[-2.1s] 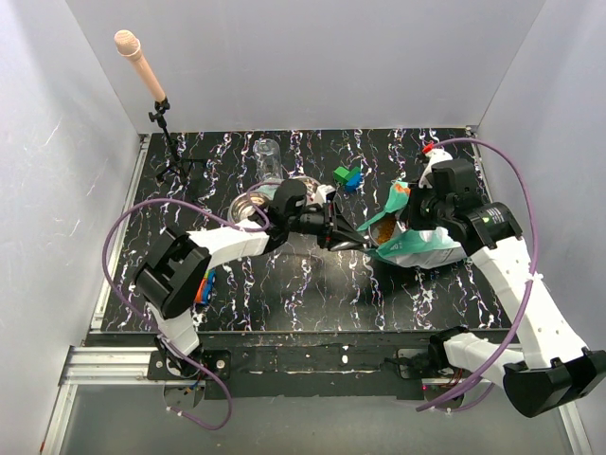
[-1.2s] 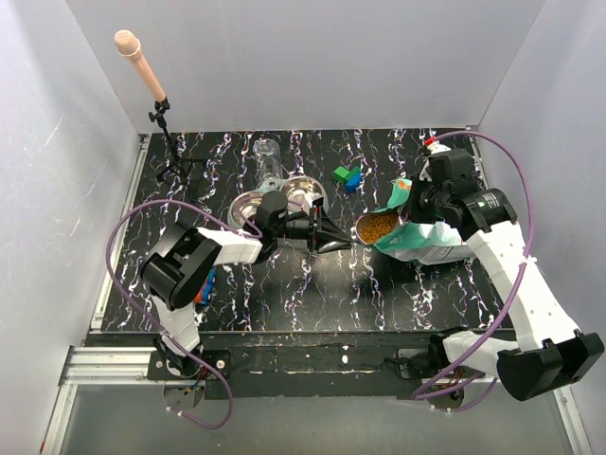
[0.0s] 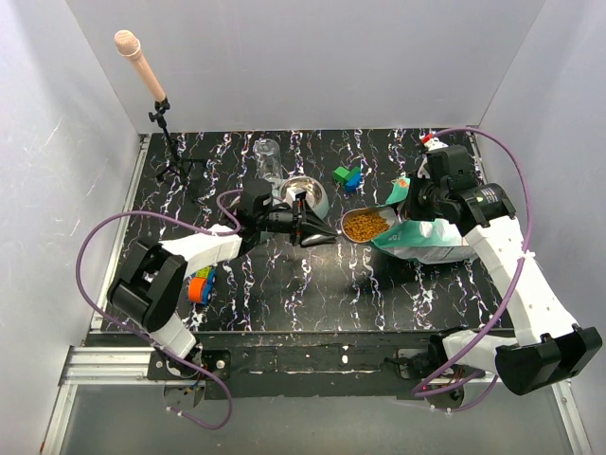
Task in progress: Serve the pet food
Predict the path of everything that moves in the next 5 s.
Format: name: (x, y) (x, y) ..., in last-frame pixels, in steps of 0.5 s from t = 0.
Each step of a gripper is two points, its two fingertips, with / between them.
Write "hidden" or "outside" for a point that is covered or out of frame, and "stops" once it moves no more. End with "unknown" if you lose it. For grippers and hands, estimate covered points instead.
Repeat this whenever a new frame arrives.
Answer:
metal scoop: (361, 227) (355, 224) (354, 220) (329, 207) (299, 193) (272, 207) (255, 215) (247, 221) (246, 218) (242, 214) (240, 213)
teal pet food bag: (421, 229) (423, 228) (426, 226) (426, 226) (425, 227) (424, 230) (423, 235) (423, 241) stops
robot's left gripper: (336, 238)/(337, 232) (329, 235)/(331, 229) (326, 233)/(327, 228) (312, 222)/(313, 217) (291, 221)/(292, 216) (268, 237)/(270, 232) (254, 241)/(255, 236) (249, 245)/(250, 240) (243, 236)/(245, 231) (235, 227)/(238, 222) (239, 222)/(242, 217)
robot's right gripper: (405, 211)/(405, 211) (408, 210)/(408, 210) (413, 205)/(413, 205) (418, 200)/(418, 200) (420, 207)/(420, 207) (419, 213)/(419, 213) (419, 218)/(419, 218) (419, 227)/(419, 227) (416, 232)/(416, 232) stops

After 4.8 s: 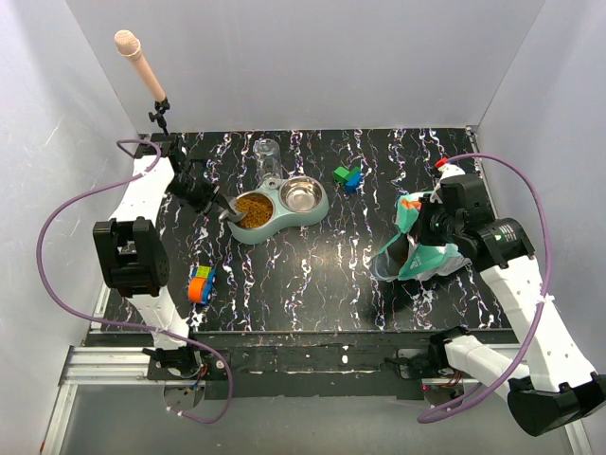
metal scoop: (239, 212) (242, 215) (240, 215) (251, 215) (295, 229) (341, 240) (356, 244) (360, 251) (390, 253) (388, 242) (378, 241)
teal pet food bag: (421, 244) (421, 244) (421, 244) (422, 240) (425, 227) (427, 227) (418, 235) (406, 242) (419, 243) (419, 238) (419, 235)
robot's left gripper: (232, 220)/(235, 216) (242, 224)/(245, 219) (240, 226)/(243, 221) (240, 221)/(243, 216) (277, 255)/(280, 251) (319, 256)/(323, 254) (331, 264)/(336, 261) (360, 268)/(364, 265) (394, 269)/(398, 266) (375, 257)/(378, 254) (363, 255)/(366, 253)
robot's right gripper: (413, 231)/(413, 231) (413, 230)/(413, 230) (413, 230)/(413, 230) (412, 229)/(412, 229) (406, 204)/(406, 204) (395, 206)/(395, 206) (384, 218)/(384, 218) (364, 225)/(364, 225) (396, 231)/(396, 231) (402, 218)/(402, 218) (400, 213)/(400, 213)

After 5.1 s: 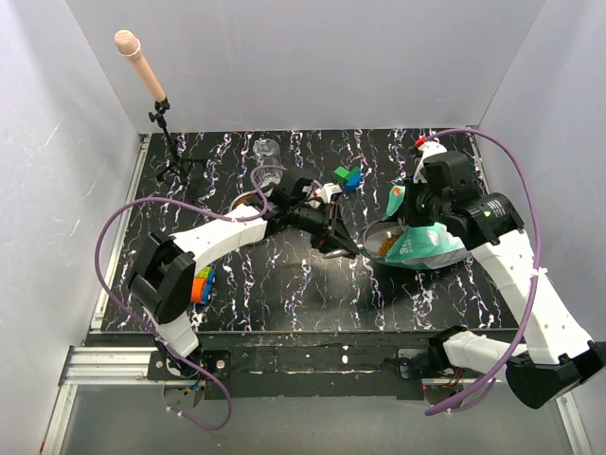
metal scoop: (376, 241) (374, 236) (370, 237) hidden hidden (391, 240) (378, 226) (374, 224) (369, 222) (366, 223) (361, 226)
robot's left gripper: (356, 255)/(359, 252) (352, 249)/(354, 245) (343, 250)/(346, 246) (346, 251)/(350, 246) (396, 256)/(400, 252) (387, 249)/(389, 245) (363, 239)/(366, 235) (359, 236)/(362, 231) (342, 237)/(344, 232) (340, 240)/(341, 235) (333, 242)/(334, 238)
robot's right gripper: (401, 212)/(401, 212) (404, 209)/(404, 209) (405, 211)/(405, 211) (375, 220)/(375, 220) (391, 230)/(391, 230) (405, 219)/(405, 219) (400, 203)/(400, 203) (400, 202)/(400, 202) (404, 199)/(404, 199) (403, 202)/(403, 202) (400, 204)/(400, 204)

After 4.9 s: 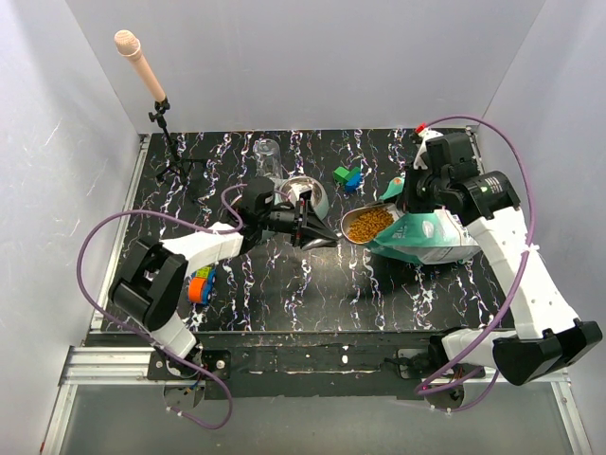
metal scoop: (362, 227) (353, 225) (334, 215) (306, 189) (300, 200) (295, 205) (294, 201) (294, 199) (294, 197) stops
teal pet food bag: (422, 227) (424, 226) (424, 226) (422, 227) (422, 229) (421, 233) (420, 237) (419, 240) stops
robot's left gripper: (336, 242)/(337, 237) (326, 242)/(327, 237) (312, 234)/(313, 229) (292, 216)/(293, 211) (289, 228)/(291, 224) (288, 222)/(290, 217) (287, 217)/(289, 212) (282, 209)/(284, 205) (293, 203)/(295, 198) (296, 197)/(298, 193) (294, 195)/(296, 190)
robot's right gripper: (400, 204)/(400, 204) (403, 202)/(403, 202) (407, 202)/(407, 202) (407, 202)/(407, 202) (409, 206)/(409, 206) (411, 214)/(411, 214) (411, 218)/(411, 218) (410, 224)/(410, 224) stops

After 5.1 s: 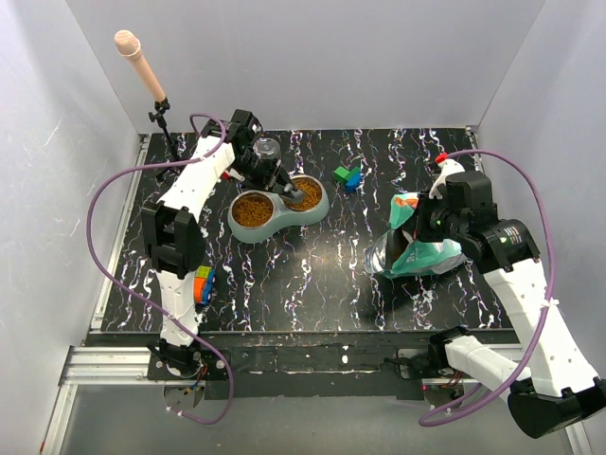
metal scoop: (294, 194) (293, 211) (308, 203) (343, 230) hidden hidden hidden (391, 249) (391, 243) (386, 241) (379, 239)
teal pet food bag: (417, 242) (418, 237) (421, 228) (424, 227) (422, 231) (420, 236) (418, 241) (426, 238) (430, 235) (430, 235) (425, 236)
robot's left gripper: (294, 197)/(296, 192) (288, 221)/(291, 216) (293, 229)/(296, 226) (314, 251)/(318, 249) (335, 255)/(340, 253) (344, 260)/(349, 257) (383, 267)/(387, 264) (395, 263)/(399, 260) (378, 253)/(382, 250) (360, 248)/(363, 245) (355, 248)/(359, 244)
robot's right gripper: (406, 225)/(406, 225) (405, 219)/(405, 219) (404, 205)/(404, 205) (399, 204)/(399, 204) (389, 215)/(389, 215) (374, 216)/(374, 216) (382, 227)/(382, 227) (400, 224)/(400, 224) (411, 215)/(411, 215) (414, 213)/(414, 213) (391, 218)/(391, 218)

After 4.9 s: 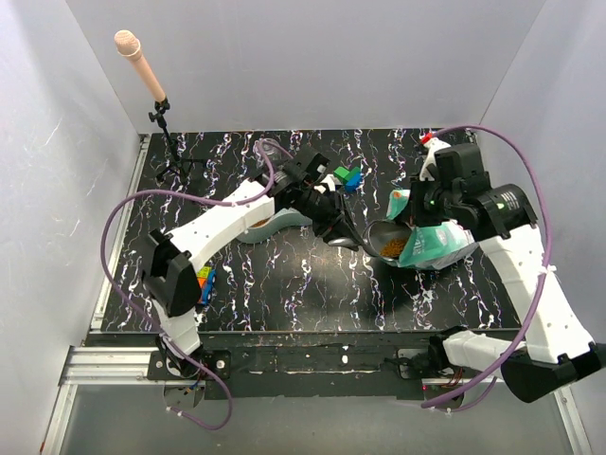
metal scoop: (381, 241) (380, 237) (394, 240) (388, 230) (387, 217) (389, 211) (383, 211) (377, 219) (372, 223) (368, 223) (364, 222)
robot's left gripper: (358, 247)/(362, 244) (386, 258)/(390, 254) (396, 256)/(400, 253) (376, 243)/(379, 239) (372, 230)/(374, 226) (375, 220)/(378, 214) (355, 219)/(357, 213) (346, 229)/(348, 224) (335, 235)/(337, 230) stops
robot's right gripper: (402, 216)/(402, 216) (386, 222)/(386, 222) (410, 225)/(410, 225) (410, 215)/(410, 215) (412, 208)/(412, 208) (413, 206)/(413, 206) (414, 204)/(414, 204) (412, 207)/(412, 207) (413, 210)/(413, 210) (414, 208)/(414, 208) (413, 204)/(413, 204)

